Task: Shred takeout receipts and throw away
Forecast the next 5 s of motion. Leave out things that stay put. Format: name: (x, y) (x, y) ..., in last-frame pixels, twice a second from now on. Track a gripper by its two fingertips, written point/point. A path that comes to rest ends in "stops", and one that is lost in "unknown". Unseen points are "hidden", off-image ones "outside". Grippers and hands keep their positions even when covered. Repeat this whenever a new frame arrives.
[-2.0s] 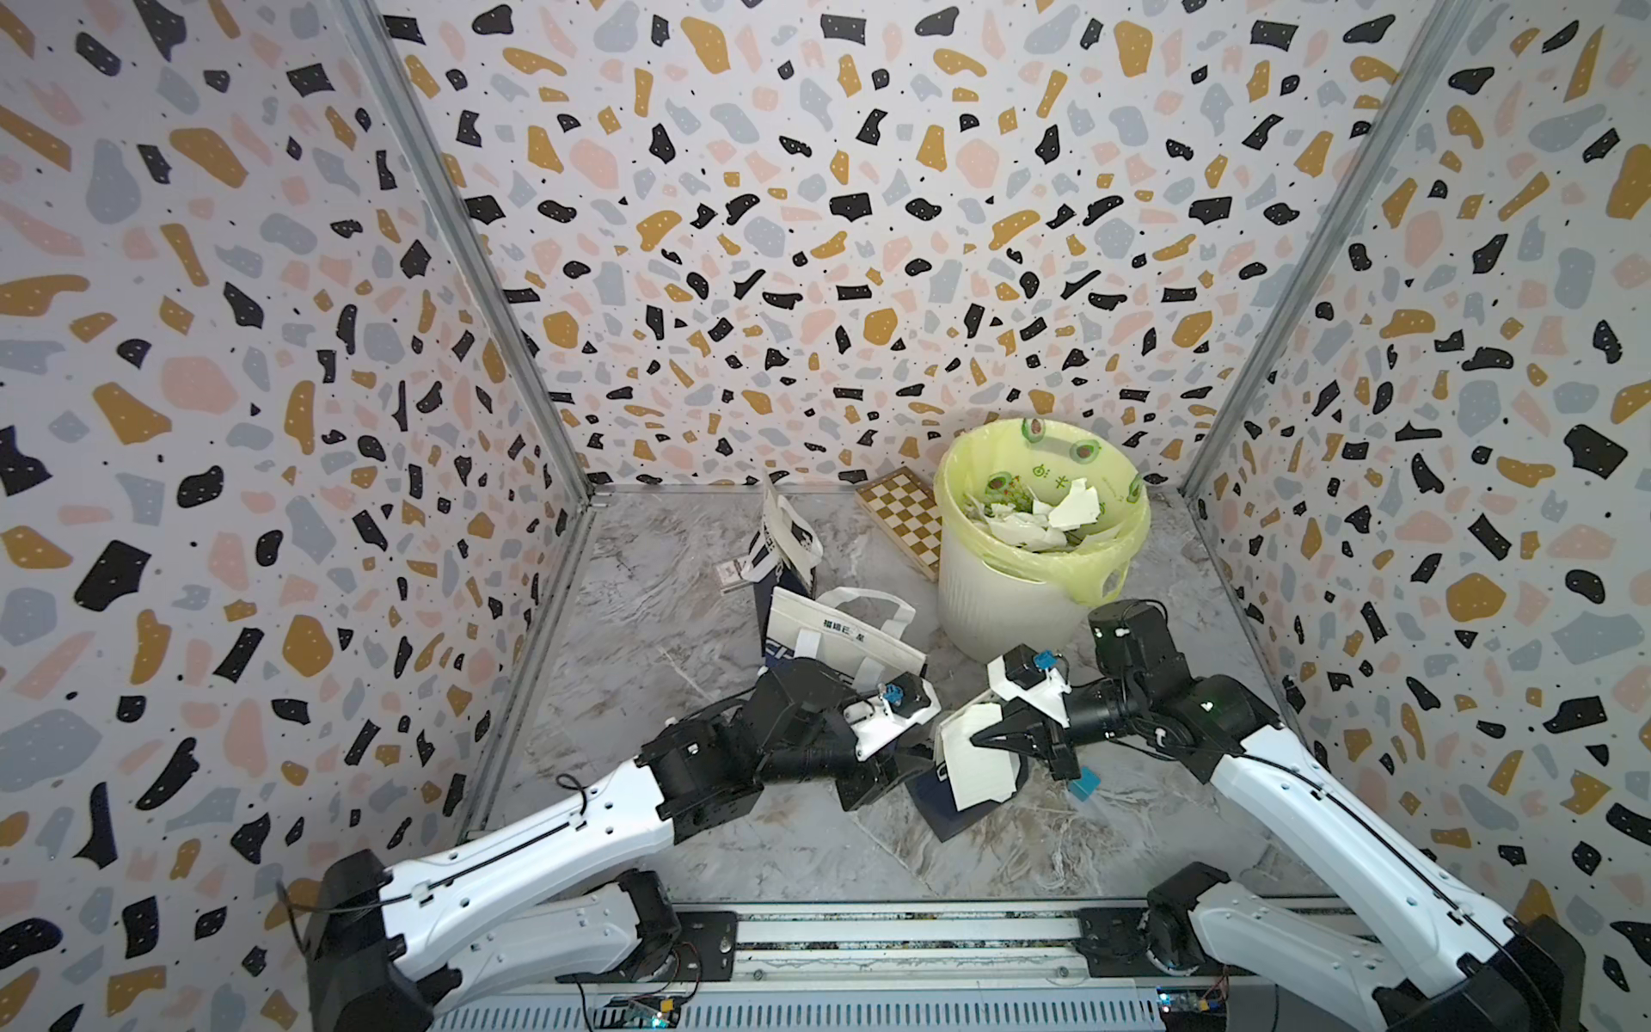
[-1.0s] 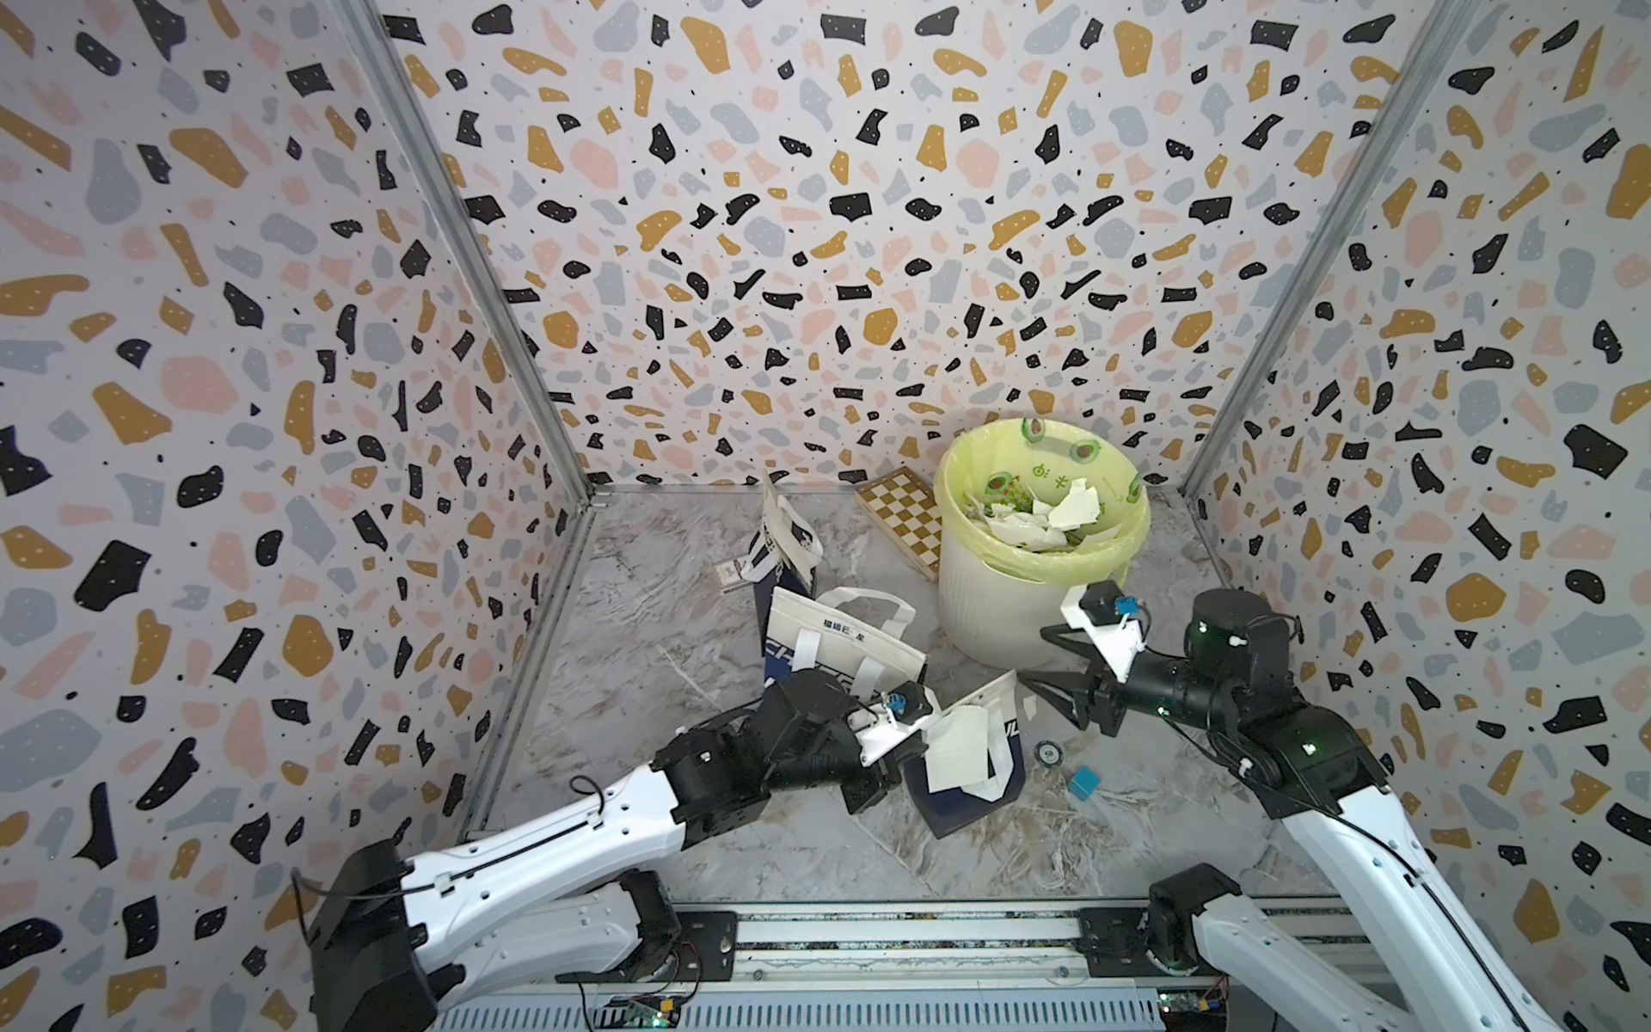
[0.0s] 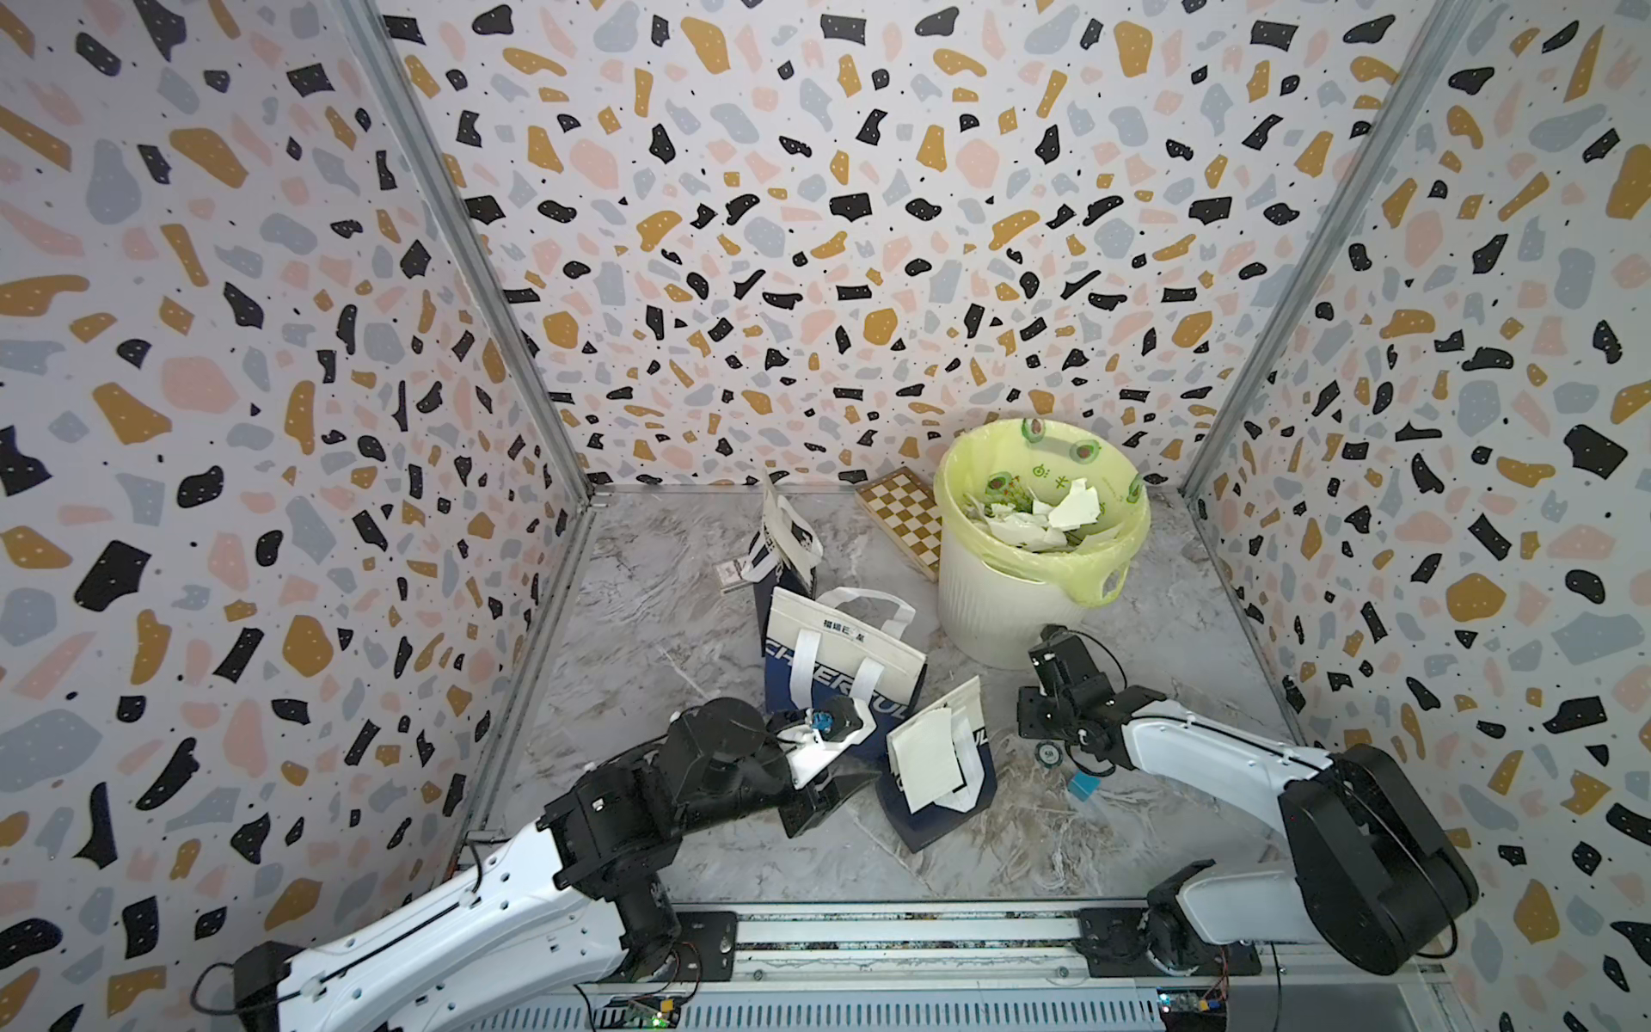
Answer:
robot's left gripper: (858, 730)/(877, 773) (849, 691)/(875, 728) (844, 678)/(872, 714) (848, 660)/(877, 695) (914, 558)/(951, 596) (989, 478)/(1019, 509) (881, 525)/(917, 561) (848, 712)/(868, 746) (877, 729)/(891, 758) (896, 733)/(901, 746) (877, 729)/(889, 760)
robot's right gripper: (1023, 708)/(1050, 709) (1028, 705)/(1042, 706) (1038, 713)/(1039, 713) (1083, 669)/(1083, 669) (1080, 484)/(1094, 487) (1051, 468)/(1075, 475) (998, 585)/(1016, 566) (960, 777)/(961, 746) (948, 745)/(955, 712) (932, 758)/(934, 730) (928, 740)/(928, 740)

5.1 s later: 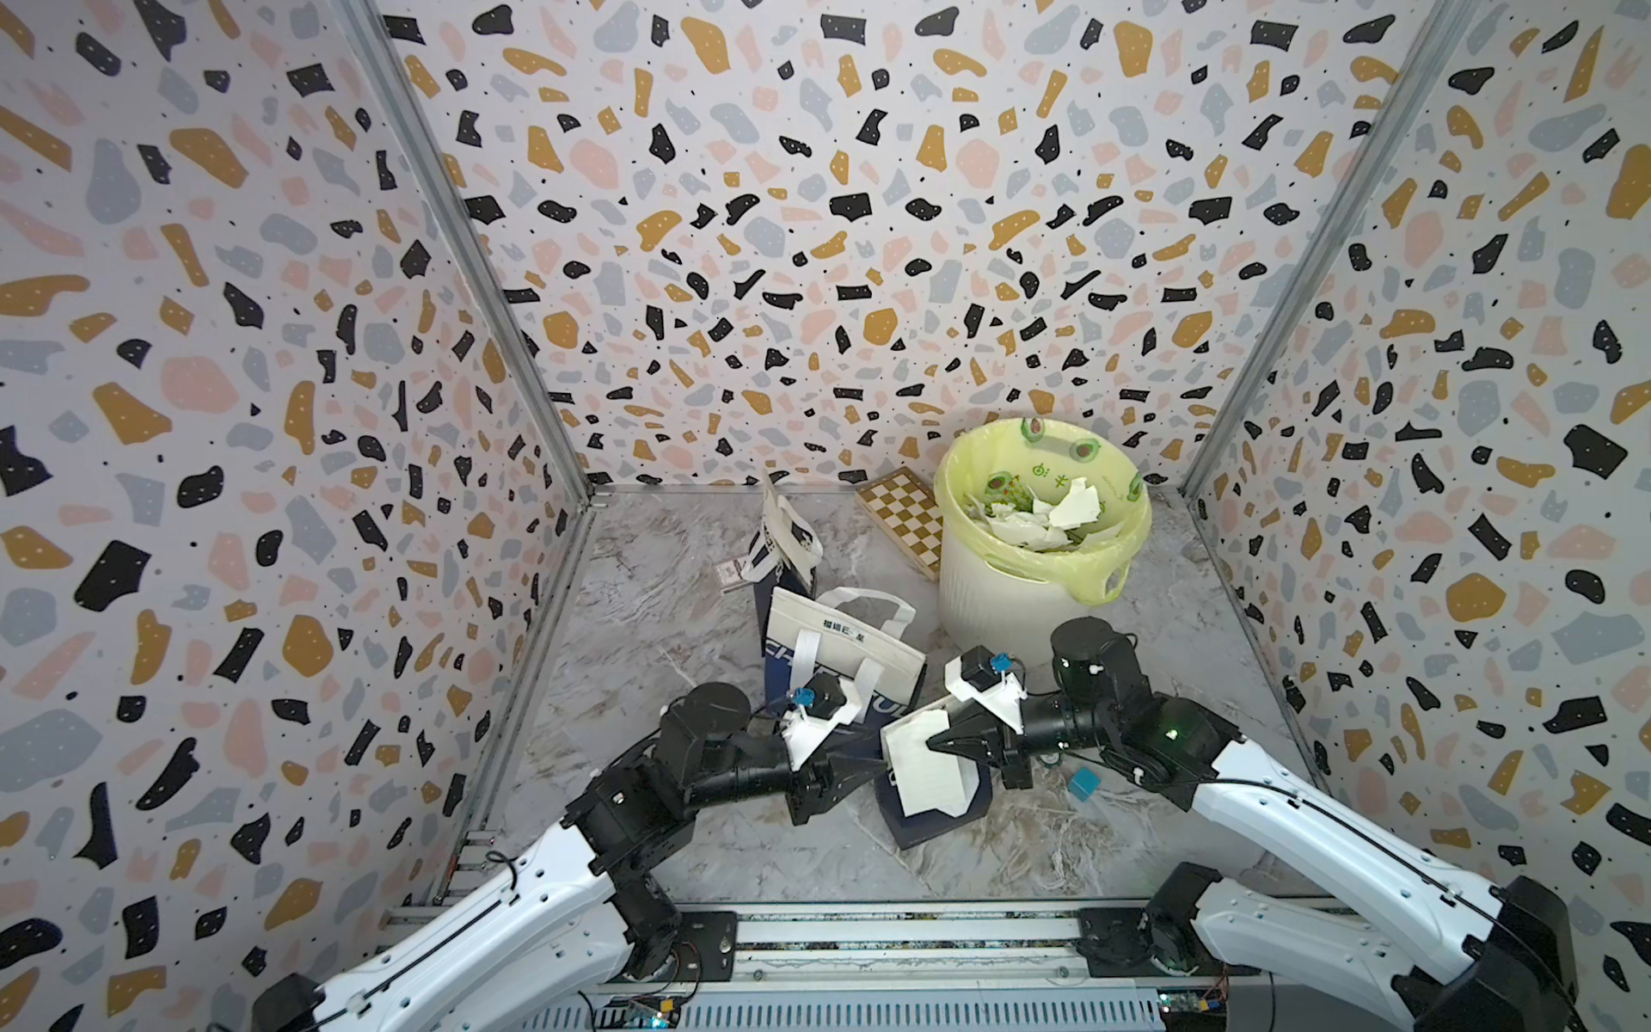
white paper receipt: (929, 764) (931, 774) (935, 778) (950, 748) (973, 695) (993, 640) (1019, 534) (1016, 542) (1001, 537) (977, 544) (954, 570)
robot's left gripper: (872, 732)/(884, 764) (885, 729)/(898, 758) (915, 740)/(916, 742) (922, 731)/(923, 732) (912, 731)/(913, 732) (881, 720)/(906, 769) (912, 560)/(950, 606) (954, 521)/(981, 551) (974, 527)/(980, 536) (973, 526)/(974, 527) (949, 567)/(950, 568)
robot's right gripper: (929, 742)/(929, 741) (932, 751)/(932, 751) (931, 752)/(931, 752) (930, 760)/(930, 759) (972, 700)/(972, 699) (1007, 624)/(1007, 623) (1030, 525)/(1030, 524) (1030, 529)/(1030, 528) (1018, 514)/(1018, 513) (1000, 517)/(1005, 507) (998, 535)/(1021, 488)

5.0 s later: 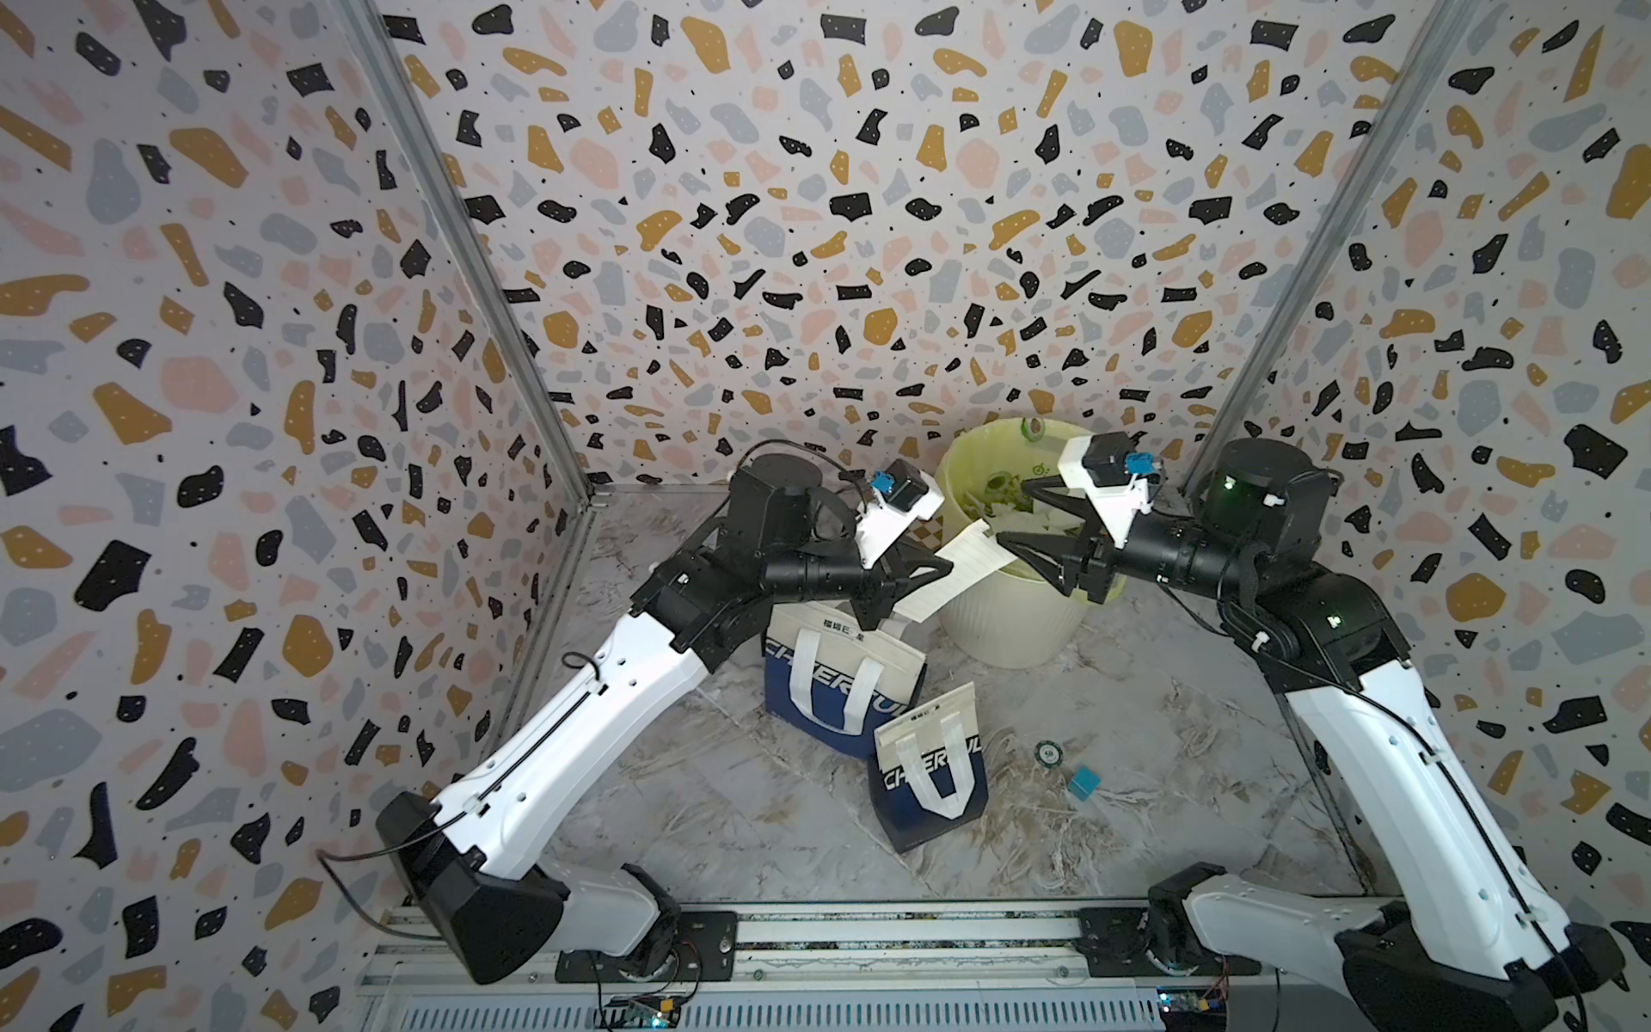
white paper receipt: (954, 570) (952, 588) (946, 594) (945, 589) (958, 558) (969, 523) (1003, 470) (1021, 464) stops
robot's left gripper: (949, 567)/(950, 568) (959, 586)/(959, 588) (963, 582)/(964, 583) (967, 575)/(967, 576) (962, 551)/(962, 552) (954, 521)/(954, 522) (996, 463)/(997, 464) (1020, 460)/(1020, 461) (1024, 474)/(1025, 475) (1007, 466)/(1028, 490) (1014, 435)/(1026, 447)
robot's right gripper: (998, 535)/(1021, 488) (957, 562)/(960, 544) (967, 565)/(967, 564) (927, 642)/(927, 641) (1019, 516)/(1020, 515) (1028, 447)/(1066, 444) (1049, 448)/(1086, 431) (1032, 443)/(1060, 397) (1020, 445)/(1024, 438) (1035, 441)/(1035, 441) (1033, 438)/(1033, 437)

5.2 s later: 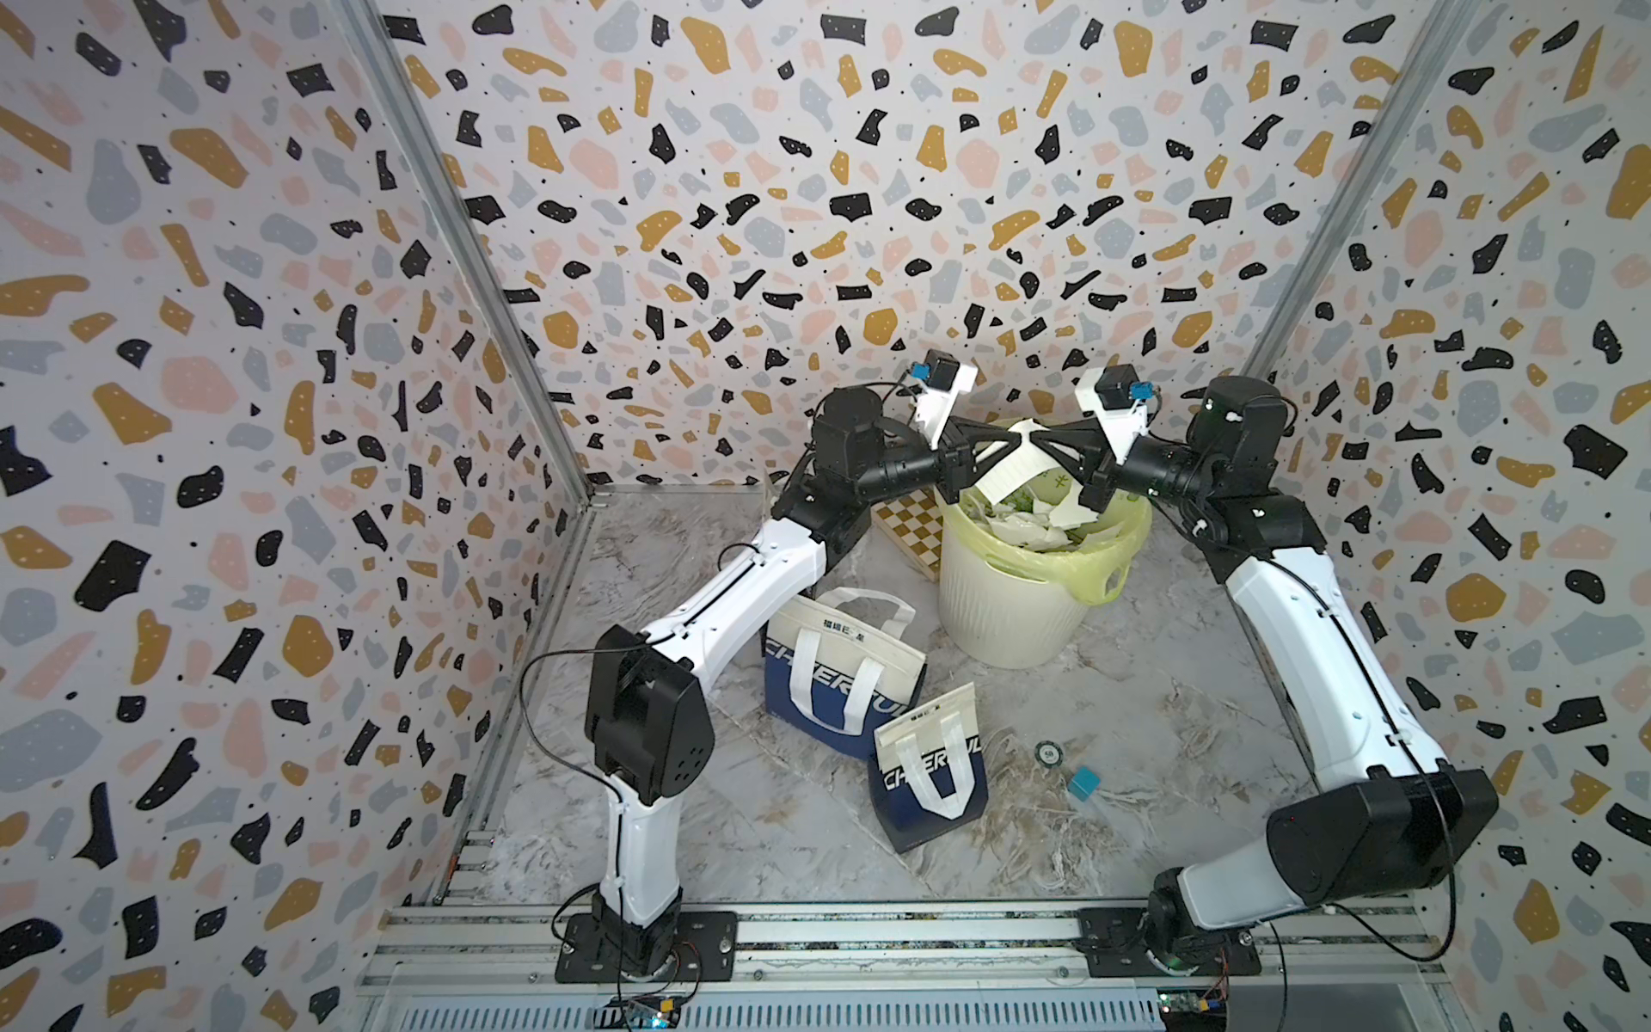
white paper receipt: (1019, 464) (1019, 464) (1016, 471) (1013, 472) (1010, 464) (1022, 462) (1046, 458) (1048, 465) (1040, 478) (1031, 492) (1024, 503)
robot's left gripper: (1020, 438)/(1022, 440) (1021, 440)/(1021, 441) (1018, 456)/(1019, 457) (1020, 456)/(1021, 457) (1024, 440)/(1025, 441) (1017, 439)/(1018, 440) (1019, 435)/(1058, 460) (1027, 419)/(1062, 457) (1017, 417)/(1052, 453) (826, 384)/(883, 401) (739, 486)/(807, 487)
robot's right gripper: (1032, 434)/(1032, 434) (1025, 449)/(1043, 420) (1028, 450)/(1038, 430) (1023, 452)/(1023, 451) (1020, 448)/(1021, 447) (1029, 469)/(1029, 468) (1097, 429)/(1098, 429) (1081, 428)/(1097, 425) (1075, 454)/(1110, 456) (1083, 443)/(1093, 445) (1033, 451)/(1060, 448)

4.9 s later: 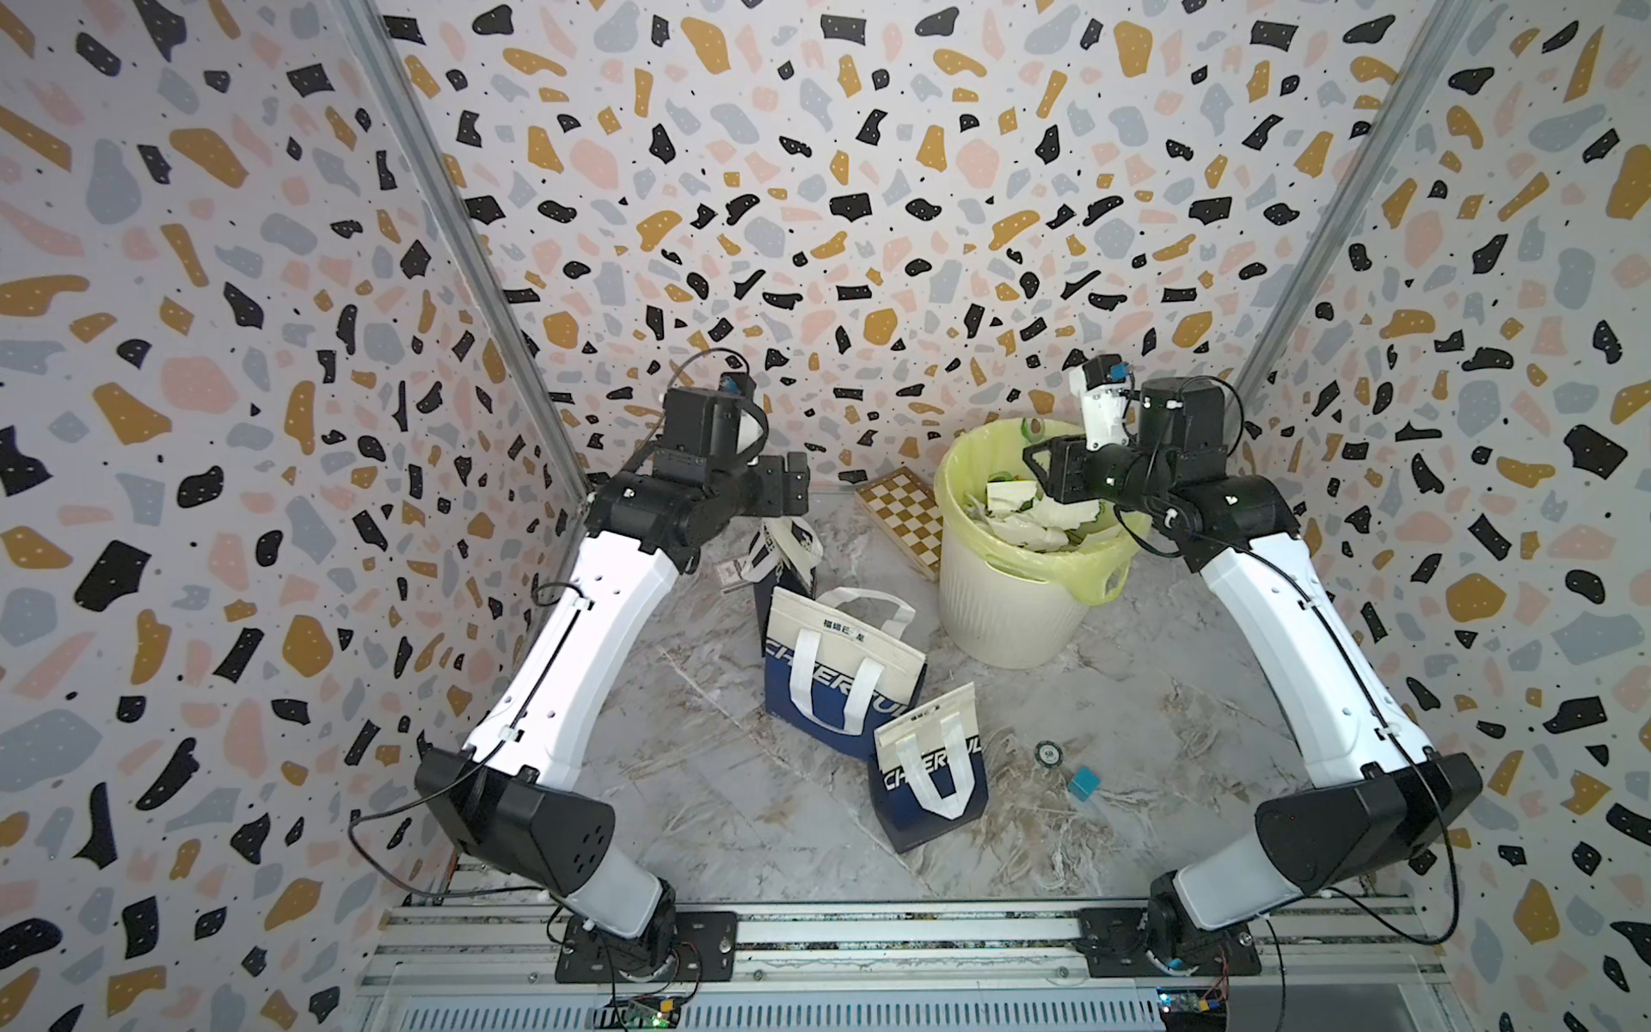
navy takeout bag with Chinese characters: (782, 552) (782, 552) (797, 552) (838, 519) (869, 521) (872, 520) (873, 519) (867, 519) (813, 537) (816, 527) (823, 519)
white paper receipt: (787, 534) (787, 534) (802, 534) (823, 511) (843, 516) (843, 519) (843, 520) (842, 511) (832, 518) (828, 491) (828, 484)
robot's left gripper: (736, 472)/(806, 475) (763, 514)/(792, 513) (785, 503)/(786, 503) (809, 487)/(810, 487) (826, 490)/(827, 490) (831, 483)/(832, 484) (831, 490)/(831, 491) (825, 490)/(826, 491) (813, 470)/(834, 499) (774, 494)/(802, 527) (776, 498)/(805, 533)
robot's right gripper: (1029, 451)/(1055, 448) (1051, 443)/(1080, 437) (954, 487)/(974, 468) (860, 547)/(868, 522) (848, 524)/(858, 496) (842, 522)/(851, 495) (828, 513)/(831, 500) (827, 510)/(831, 500) (827, 502)/(827, 501) (827, 473)/(828, 473) (826, 466)/(826, 466)

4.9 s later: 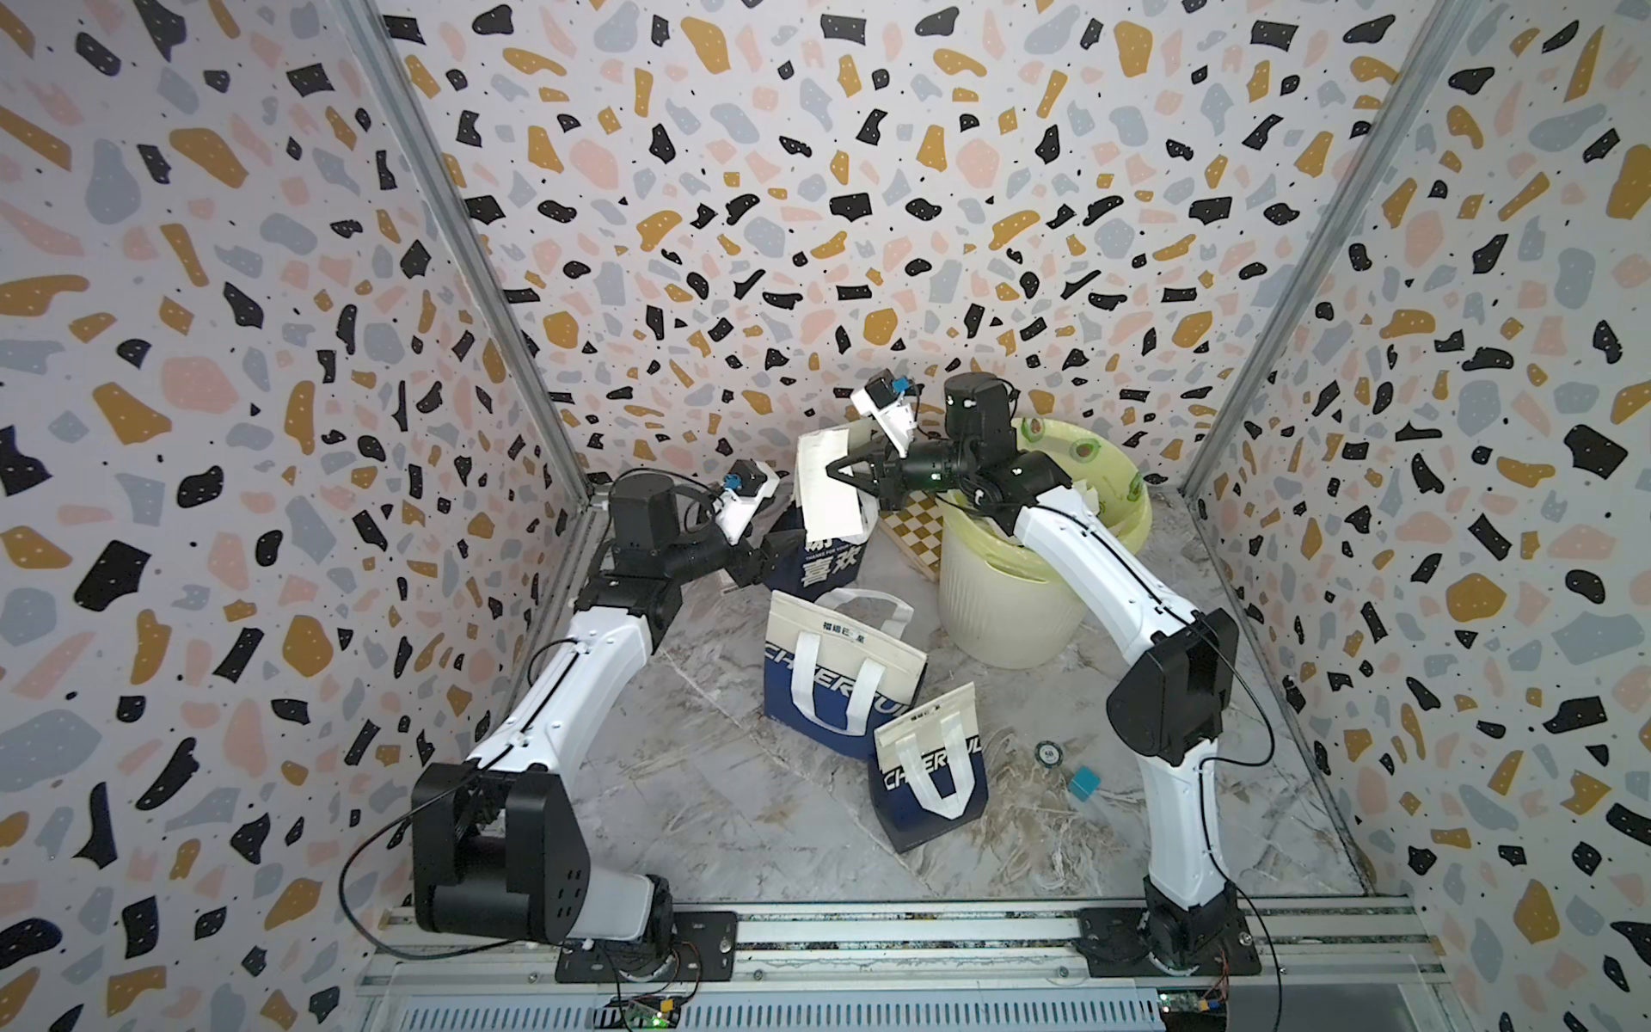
white paper receipt: (828, 485) (825, 480) (825, 469) (822, 491) (820, 503) (816, 505) (837, 480) (871, 454) (883, 454) (910, 455) (938, 456)
robot's left gripper: (775, 501)/(803, 535) (780, 498)/(809, 531) (785, 499)/(816, 537) (783, 477)/(817, 512) (800, 479)/(813, 494) (809, 484)/(810, 485) (804, 492)/(805, 493) (797, 510)/(811, 520) (766, 491)/(803, 516) (724, 454)/(769, 483) (837, 459)/(873, 490)
robot's right gripper: (827, 469)/(827, 468) (824, 466)/(824, 466) (823, 444)/(824, 443) (813, 463)/(813, 462) (814, 486)/(814, 486) (814, 487)/(814, 487) (828, 462)/(828, 462) (872, 444)/(872, 444) (879, 442)/(879, 441) (909, 437)/(909, 437) (948, 454)/(948, 453)

